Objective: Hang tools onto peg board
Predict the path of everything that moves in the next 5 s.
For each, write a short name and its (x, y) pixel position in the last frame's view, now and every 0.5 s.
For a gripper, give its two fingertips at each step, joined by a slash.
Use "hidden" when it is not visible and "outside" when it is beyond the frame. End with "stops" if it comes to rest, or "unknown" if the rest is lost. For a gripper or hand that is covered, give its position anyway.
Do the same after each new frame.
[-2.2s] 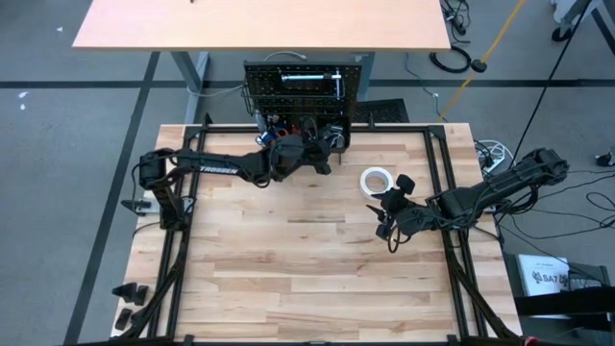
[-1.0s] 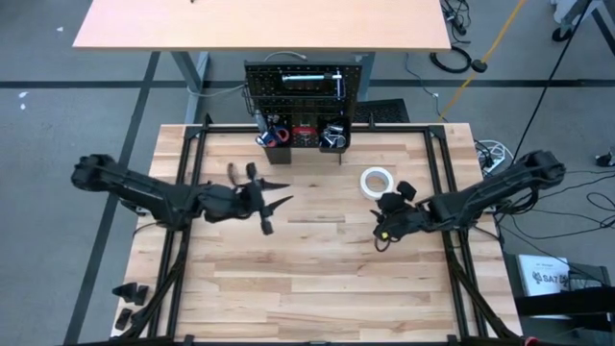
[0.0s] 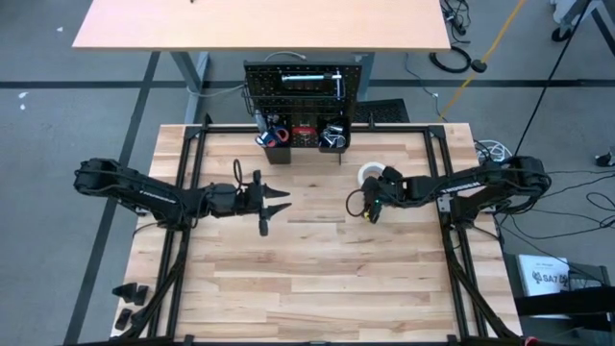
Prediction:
white tape roll: (374, 178) (372, 185) (371, 189) (369, 190) (363, 195) (350, 207) (337, 229) (334, 234) (333, 230) stops
robot's left gripper: (290, 195)/(292, 204) (290, 195)/(292, 204) (290, 195)/(292, 204) (290, 196)/(292, 205) (291, 196)/(292, 205) (291, 195)/(293, 204) (296, 215)/(295, 225) (317, 212)/(319, 222) (318, 200)/(322, 210) (320, 205)/(324, 215) (318, 206)/(321, 218)
robot's right gripper: (367, 202)/(373, 192) (362, 211)/(366, 200) (360, 206)/(365, 195) (360, 209)/(364, 199) (357, 213)/(358, 209) (349, 212)/(350, 207) (343, 258)/(340, 253) (338, 253)/(335, 247) stops

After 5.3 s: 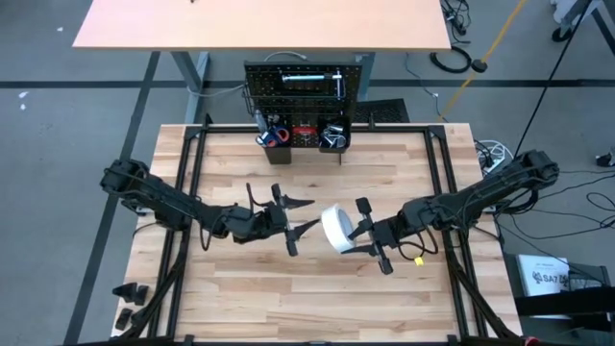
white tape roll: (338, 229) (336, 229) (334, 228) (330, 220) (322, 205) (313, 190) (316, 186) (322, 182) (322, 181) (323, 184) (324, 186)
robot's left gripper: (315, 202)/(320, 219) (320, 202)/(325, 222) (328, 198)/(334, 217) (329, 208)/(330, 211) (301, 180)/(303, 182) (302, 180)/(304, 181) (302, 176)/(303, 177) (310, 172)/(311, 173) (309, 172)/(311, 173) (310, 176)/(312, 178) (312, 175)/(314, 177)
robot's right gripper: (341, 250)/(339, 244) (339, 250)/(337, 244) (334, 251)/(332, 245) (336, 252)/(333, 244) (345, 212)/(349, 194) (344, 214)/(350, 199) (350, 204)/(357, 192) (345, 197)/(352, 187) (329, 199)/(338, 185) stops

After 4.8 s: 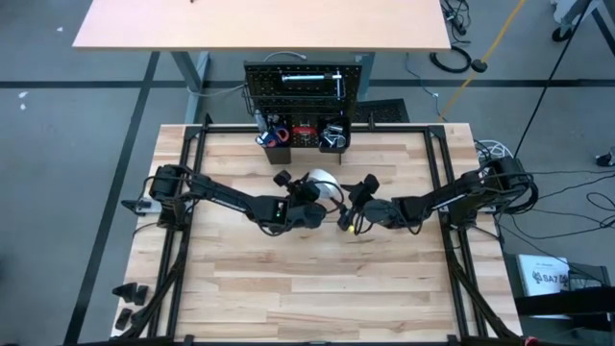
white tape roll: (323, 185) (325, 186) (343, 188) (349, 181) (345, 173) (337, 166) (327, 160) (328, 152) (328, 149) stops
robot's left gripper: (310, 175)/(312, 177) (310, 174)/(314, 178) (299, 174)/(305, 182) (301, 180)/(307, 189) (301, 181)/(306, 190) (279, 172)/(286, 181) (288, 183)/(293, 192) (289, 186)/(294, 196) (289, 186)/(294, 196) (291, 189)/(296, 199) (299, 211)/(300, 222)
robot's right gripper: (331, 197)/(340, 185) (333, 195)/(338, 187) (350, 196)/(355, 188) (359, 190)/(361, 182) (357, 178)/(357, 170) (350, 169)/(350, 161) (338, 162)/(339, 155) (339, 156)/(341, 148) (341, 150)/(345, 141) (341, 148)/(347, 137) (341, 144)/(347, 137)

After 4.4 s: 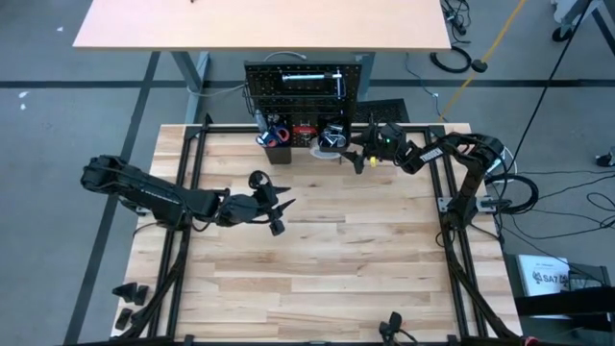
robot's left gripper: (291, 189)/(295, 199) (295, 197)/(298, 207) (309, 207)/(310, 217) (324, 178)/(328, 186) (328, 157)/(332, 165) (325, 146)/(330, 154) (323, 145)/(328, 152) (323, 144)/(328, 152) (324, 146)/(329, 154) (329, 158)/(333, 166) (322, 172)/(327, 182)
robot's right gripper: (341, 149)/(347, 138) (341, 145)/(347, 136) (341, 143)/(347, 136) (341, 143)/(347, 136) (341, 143)/(347, 136) (341, 143)/(347, 136) (340, 144)/(346, 136) (342, 148)/(348, 140) (352, 157)/(357, 147) (355, 159)/(359, 150) (356, 166)/(361, 156)

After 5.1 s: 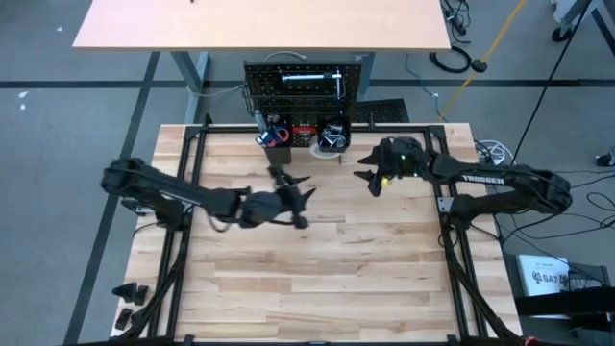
robot's left gripper: (313, 175)/(318, 186) (275, 183)/(280, 194) (261, 187)/(265, 197) (257, 190)/(260, 200) (254, 181)/(256, 190) (255, 183)/(257, 193) stops
robot's right gripper: (354, 170)/(358, 160) (344, 196)/(345, 185) (356, 203)/(356, 190) (377, 202)/(377, 190) (384, 199)/(385, 187) (381, 206)/(381, 194) stops

